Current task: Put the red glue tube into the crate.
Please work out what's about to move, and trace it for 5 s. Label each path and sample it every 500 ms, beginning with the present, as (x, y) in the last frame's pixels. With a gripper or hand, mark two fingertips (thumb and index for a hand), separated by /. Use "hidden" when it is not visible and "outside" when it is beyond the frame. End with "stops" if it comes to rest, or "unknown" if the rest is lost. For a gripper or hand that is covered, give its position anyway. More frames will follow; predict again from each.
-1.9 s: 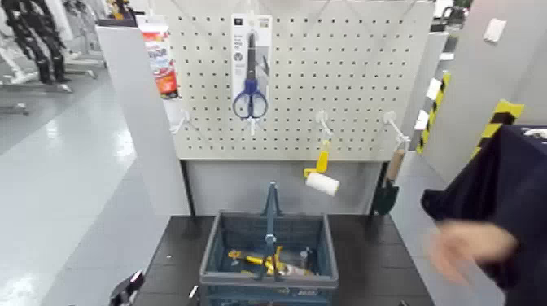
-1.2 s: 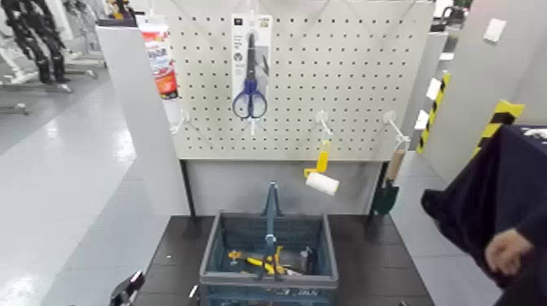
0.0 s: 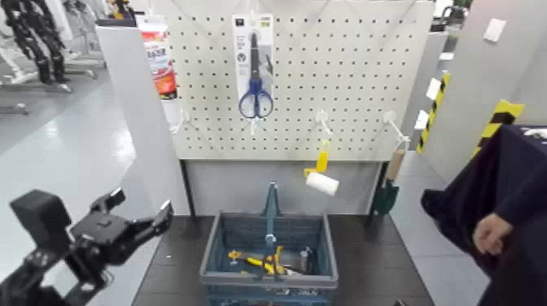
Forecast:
red and white glue tube: (162, 66) (162, 66) (162, 66) (162, 66) (162, 66) (162, 66) (162, 66) (166, 64) (169, 51) (171, 34) (189, 36)
human hand: (477, 244)/(484, 253) (485, 250)/(494, 260) (495, 265)/(504, 275) (498, 270)/(507, 280) (493, 267)/(502, 278) (489, 265)/(497, 275) stops
robot's left gripper: (123, 196)/(170, 208) (116, 157)/(160, 169) (119, 131)/(159, 145) (128, 109)/(164, 125) (138, 89)/(171, 107) (145, 73)/(175, 93) (157, 66)/(182, 84) (171, 67)/(179, 71) (170, 64)/(173, 65) (174, 36)/(177, 38) (187, 28)/(190, 31)
robot's right gripper: outside outside/(395, 304) outside/(392, 302) outside/(388, 300) outside/(385, 299) stops

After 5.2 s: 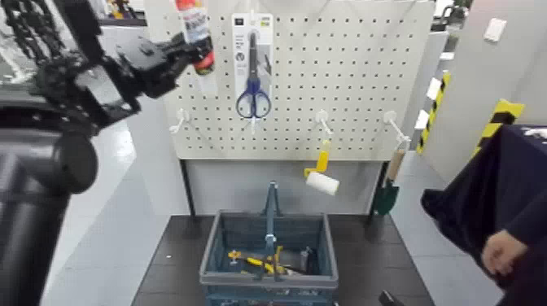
red and white glue tube: (198, 39) (238, 103) (242, 142) (245, 182) (247, 218) (240, 244) (233, 270) stops
human hand: (485, 264)/(493, 274) (486, 262)/(494, 273) (487, 262)/(495, 272) (488, 261)/(496, 271) (489, 261)/(497, 271) (487, 261)/(496, 271) (485, 262)/(494, 272) (485, 266)/(495, 276) (486, 270)/(496, 281) (487, 274)/(497, 285) (469, 259)/(483, 274)
robot's left gripper: (205, 38)/(207, 41) (244, 106)/(247, 108) (256, 169)/(258, 170) (255, 200)/(257, 201) (253, 213)/(255, 214) (249, 215)/(259, 220) (236, 212)/(258, 225) (224, 207)/(251, 222) (180, 212)/(223, 229) (142, 259)/(199, 269) (141, 284)/(199, 292)
robot's right gripper: outside/(383, 297) outside/(384, 298) outside/(382, 298) outside/(382, 298) outside/(382, 298) outside/(383, 298) outside/(383, 298) outside/(383, 298) outside/(387, 299) outside/(392, 302) outside/(395, 302)

